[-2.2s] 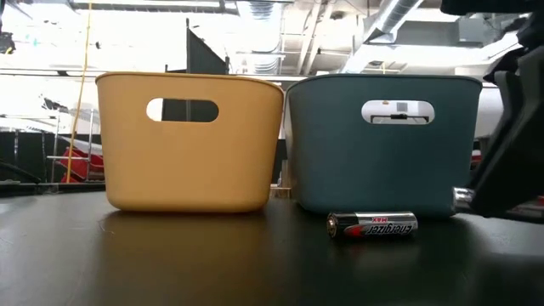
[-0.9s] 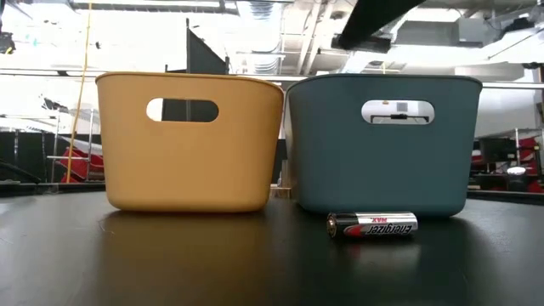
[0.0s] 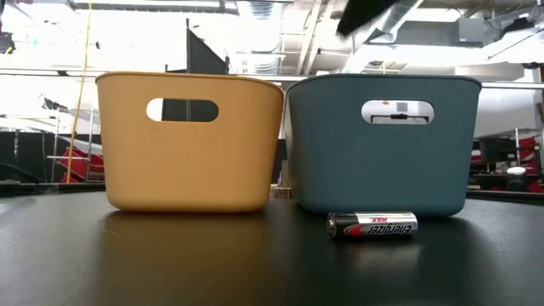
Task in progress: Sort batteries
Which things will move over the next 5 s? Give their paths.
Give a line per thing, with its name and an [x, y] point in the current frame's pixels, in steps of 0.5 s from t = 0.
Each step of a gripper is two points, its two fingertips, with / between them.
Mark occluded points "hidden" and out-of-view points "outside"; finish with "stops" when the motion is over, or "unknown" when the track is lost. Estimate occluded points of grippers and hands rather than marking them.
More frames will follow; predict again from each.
black and silver battery: [372, 224] [372, 224] [372, 224] [372, 224] [372, 224] [372, 224] [381, 228] [366, 228] [339, 189] [309, 123] [307, 45]
right gripper: [342, 33]/[347, 37] [371, 8]/[366, 4] [409, 80]/[356, 97] [412, 187]/[360, 177] [395, 208]/[357, 195] [386, 240]/[358, 221] [382, 244]/[364, 230] [363, 242]/[351, 229] [336, 199]/[327, 190] [306, 131]/[301, 125] [304, 48]/[300, 47]

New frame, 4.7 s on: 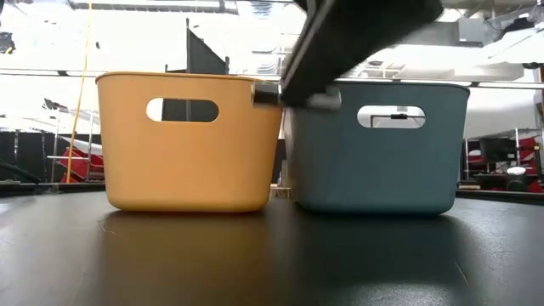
black and silver battery: [297, 97] [317, 32] [349, 59] hidden hidden hidden hidden hidden hidden hidden hidden
right gripper: [294, 104]/[290, 99] [313, 36]/[310, 35] [346, 65]/[341, 61] [343, 72]/[334, 62] outside outside outside [436, 59]/[439, 63] [447, 62]/[451, 65] stops

